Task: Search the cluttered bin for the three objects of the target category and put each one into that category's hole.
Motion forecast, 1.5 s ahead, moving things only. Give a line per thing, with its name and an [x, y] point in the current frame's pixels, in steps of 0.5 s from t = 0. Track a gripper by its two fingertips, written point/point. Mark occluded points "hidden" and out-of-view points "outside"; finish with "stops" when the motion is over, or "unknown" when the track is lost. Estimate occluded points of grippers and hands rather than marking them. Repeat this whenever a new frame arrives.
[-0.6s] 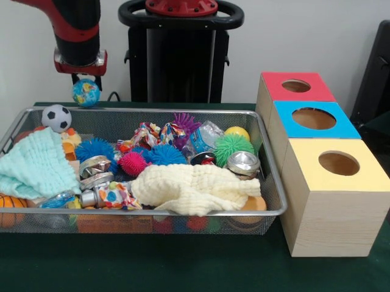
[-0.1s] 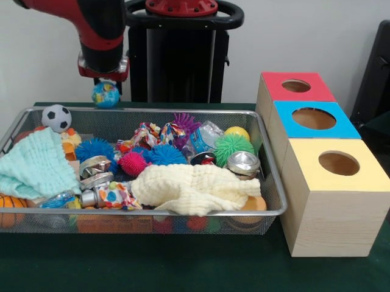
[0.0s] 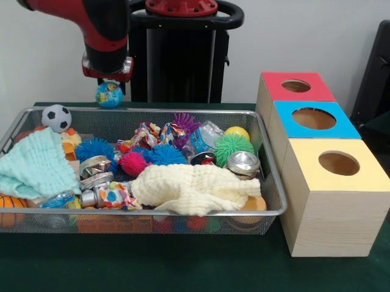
blue globe ball: [109, 95] [126, 95] [131, 95] [128, 102]
gripper: [114, 93]/[102, 92] [132, 93]/[124, 92] [140, 87]/[140, 87] [141, 87]/[141, 87]

